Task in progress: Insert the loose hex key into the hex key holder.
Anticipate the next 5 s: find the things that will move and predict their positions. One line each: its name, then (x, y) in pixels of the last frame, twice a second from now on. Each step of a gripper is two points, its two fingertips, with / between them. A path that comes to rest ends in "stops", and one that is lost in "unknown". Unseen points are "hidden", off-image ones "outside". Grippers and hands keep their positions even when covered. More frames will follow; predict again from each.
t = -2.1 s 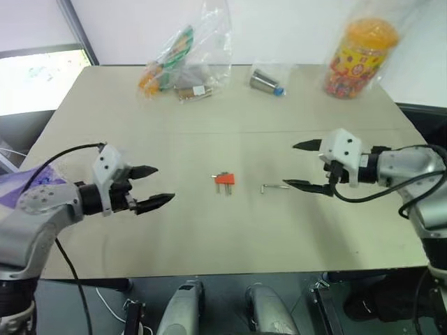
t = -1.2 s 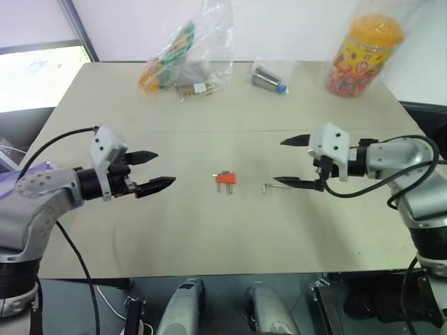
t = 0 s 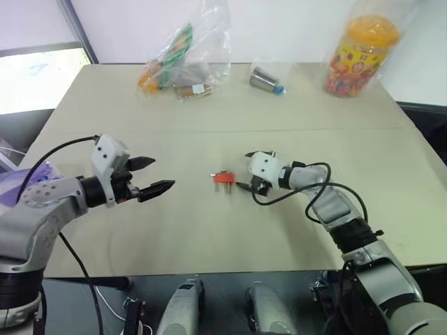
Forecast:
orange hex key holder with keys: (224, 181) (220, 180) (220, 180) (220, 180) (218, 178) (217, 176) (216, 177) (215, 176) (211, 176) stops
right gripper: (244, 156)/(235, 183) (230, 162)/(221, 190) (232, 166)/(220, 191) (236, 170)/(221, 188) (233, 173)/(224, 182) (228, 179)/(224, 184) (224, 182)/(215, 194) (219, 180)/(202, 207) (216, 179)/(199, 209) (230, 175)/(216, 199) (225, 173)/(210, 192)

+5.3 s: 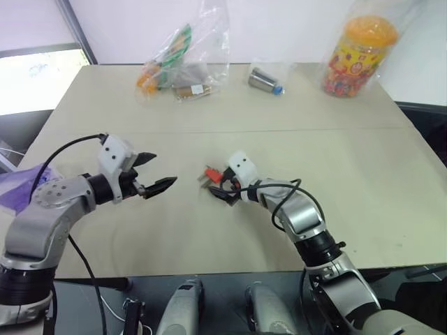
orange hex key holder with keys: (211, 176) (217, 167) (218, 140) (214, 124) (210, 109) (208, 103) (207, 100) (206, 106) (202, 118) (196, 129) (193, 128)
left gripper: (157, 155)/(177, 177) (156, 154)/(177, 176) (165, 139)/(185, 161) (185, 118)/(203, 139) (205, 96)/(221, 116) (211, 90)/(223, 104) (214, 93)/(222, 97) (215, 100)/(222, 102) (211, 113)/(217, 115) (205, 125)/(212, 127) (203, 124)/(209, 126)
right gripper: (221, 172)/(207, 188) (227, 162)/(219, 172) (230, 130)/(225, 143) (225, 111)/(224, 128) (220, 91)/(223, 112) (218, 84)/(221, 106) (217, 81)/(220, 104) (228, 96)/(229, 119) (250, 131)/(249, 156) (267, 161)/(263, 186) (261, 173)/(258, 181)

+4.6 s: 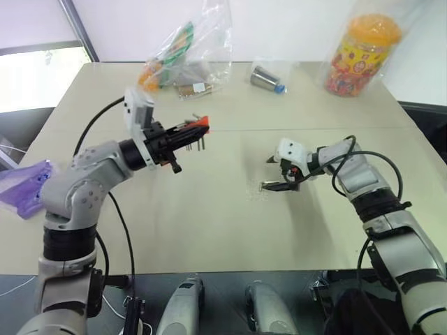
orange hex key holder with keys: (194, 130) (194, 127) (198, 122) (207, 112) (212, 111) (213, 107) (213, 106) (214, 102) (237, 137) (247, 169) (251, 185)
silver L-shaped hex key: (269, 185) (268, 170) (259, 114) (240, 53) (220, 62) (219, 68) (221, 71) (226, 104) (246, 139) (255, 170) (258, 184)
left gripper: (203, 126)/(210, 128) (203, 123)/(209, 125) (206, 117)/(212, 119) (216, 107)/(222, 110) (221, 107)/(227, 110) (222, 104)/(228, 105) (222, 102)/(228, 103) (222, 97)/(228, 99) (242, 132)/(248, 134) (254, 163)/(259, 165) (258, 179)/(268, 181)
right gripper: (266, 162)/(261, 187) (260, 163)/(258, 169) (254, 106)/(252, 109) (236, 29)/(233, 32) (215, 40)/(212, 43) (214, 45)/(211, 47) (217, 47)/(213, 50) (231, 73)/(209, 99) (291, 150)/(270, 173) (302, 139)/(278, 162) (306, 133)/(280, 156)

